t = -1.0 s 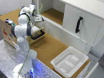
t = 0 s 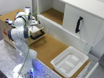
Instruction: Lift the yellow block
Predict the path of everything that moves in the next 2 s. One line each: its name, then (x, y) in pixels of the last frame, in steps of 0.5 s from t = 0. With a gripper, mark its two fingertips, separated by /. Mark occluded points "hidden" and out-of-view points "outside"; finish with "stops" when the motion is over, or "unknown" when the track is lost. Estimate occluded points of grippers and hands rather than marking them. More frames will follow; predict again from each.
white robot gripper: (32, 30)/(26, 32) (33, 30)/(27, 32) (33, 30)/(28, 32) (33, 31)/(28, 33) (33, 33)/(28, 35)

